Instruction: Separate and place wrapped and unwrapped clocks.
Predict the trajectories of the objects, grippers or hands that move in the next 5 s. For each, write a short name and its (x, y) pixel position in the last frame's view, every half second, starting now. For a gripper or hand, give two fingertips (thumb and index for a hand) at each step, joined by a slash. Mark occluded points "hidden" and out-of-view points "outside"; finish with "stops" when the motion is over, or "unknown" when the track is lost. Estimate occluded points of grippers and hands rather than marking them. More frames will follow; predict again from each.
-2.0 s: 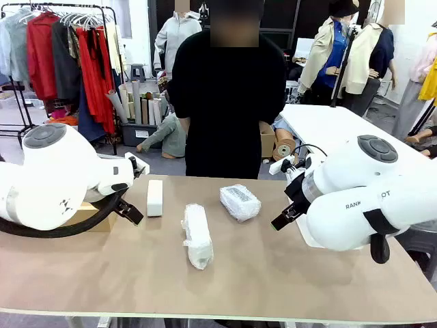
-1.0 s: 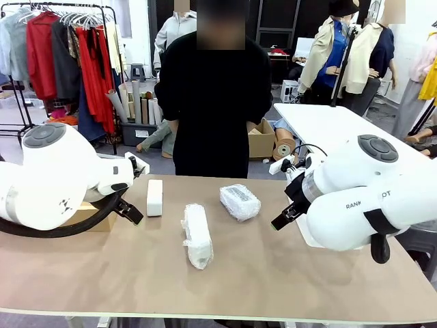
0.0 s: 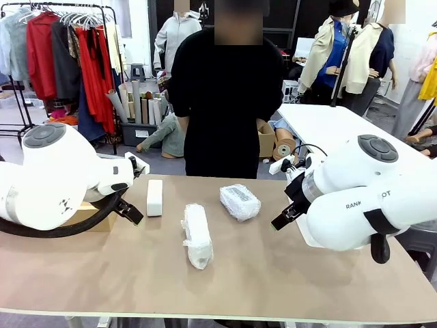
robot's left gripper: (138, 221)/(116, 207) (138, 221)/(116, 207) (146, 222)/(126, 208) (137, 201)/(125, 185) (136, 188)/(135, 166) (136, 187)/(135, 165) (135, 188)/(137, 167) (123, 168)/(131, 146) (118, 154)/(125, 134) (110, 149)/(119, 132) (115, 144)/(123, 128)
robot's right gripper: (297, 211)/(276, 226) (290, 215)/(270, 230) (277, 212)/(257, 227) (268, 199)/(253, 214) (271, 184)/(266, 199) (273, 181)/(268, 198) (271, 176)/(269, 193) (274, 151)/(277, 169) (289, 136)/(293, 152) (301, 131)/(307, 146) (307, 130)/(314, 144)

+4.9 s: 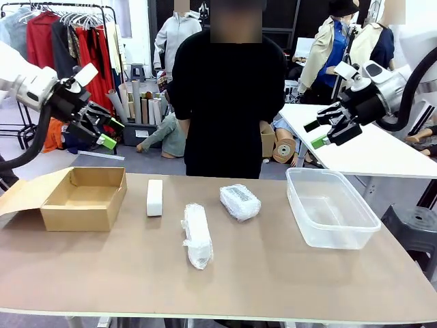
hand on the left: outside (185, 172)/(183, 176) (187, 181)/(181, 189) (161, 144)/(155, 147) (162, 138)/(156, 141) (170, 152)/(161, 163) (170, 156)/(161, 170) (171, 155)/(162, 167) (172, 152)/(165, 166) stops
robot's right gripper: (306, 130)/(313, 144) (308, 130)/(314, 144) (308, 130)/(315, 144) (315, 133)/(323, 147) (320, 131)/(328, 146) stops

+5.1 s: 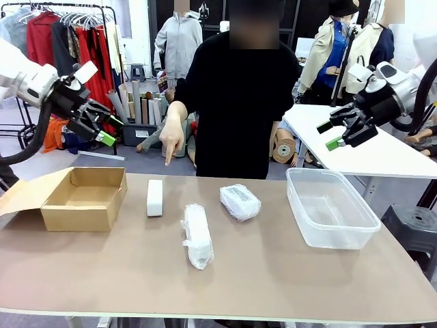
robot's right gripper: (320, 131)/(328, 146) (320, 131)/(328, 146) (308, 128)/(314, 141) (293, 132)/(285, 144) (263, 143)/(248, 152) (237, 149)/(215, 157) (224, 147)/(203, 156) (226, 152)/(203, 160) (216, 161)/(187, 165) (188, 177)/(157, 180) (180, 191)/(151, 193)

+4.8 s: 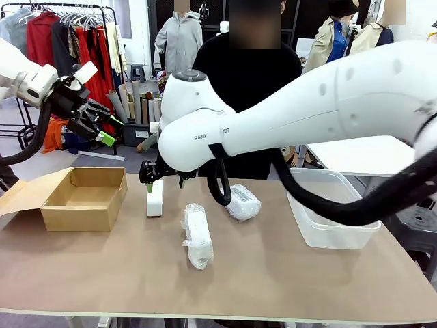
white rectangular digital clock: (155, 197) (155, 197) (155, 197) (155, 197) (155, 197) (155, 197) (155, 197) (156, 197) (157, 197) (158, 191) (167, 174)
robot's right gripper: (181, 188)/(151, 190) (175, 192)/(147, 192) (172, 194)/(144, 195) (173, 199)/(146, 199) (173, 200)/(147, 200) (173, 200)/(147, 200) (173, 200)/(147, 200) (170, 201)/(149, 201) (167, 202)/(153, 202) (165, 194)/(150, 194) (175, 182)/(160, 182)

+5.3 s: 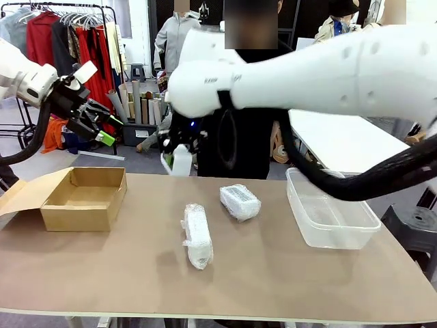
white rectangular digital clock: (176, 160) (201, 133) (218, 104) (229, 87) (229, 87) (229, 88) (238, 88) (283, 99) (324, 144) (327, 162) (326, 165)
robot's right gripper: (187, 163)/(170, 163) (212, 135)/(194, 135) (229, 106)/(210, 106) (241, 86)/(222, 86) (240, 90)/(220, 90) (240, 90)/(220, 90) (244, 92)/(224, 92) (302, 100)/(281, 99) (339, 156)/(319, 157) (337, 164)/(320, 164) (336, 165)/(318, 166)

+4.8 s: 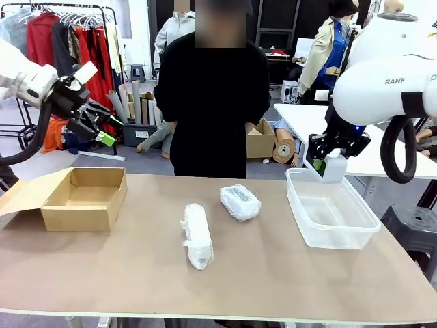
white rectangular digital clock: (326, 165) (326, 165) (329, 178) (333, 187) (337, 198) (338, 208) (332, 213) (329, 216) stops
robot's right gripper: (336, 165)/(319, 165) (336, 166)/(318, 167) (338, 180)/(322, 179) (340, 188)/(325, 187) (349, 197)/(334, 197) (346, 207)/(331, 207) (340, 213)/(325, 213) (339, 215)/(324, 215) (339, 216)/(323, 215) (343, 212)/(318, 210) (346, 203)/(318, 200)

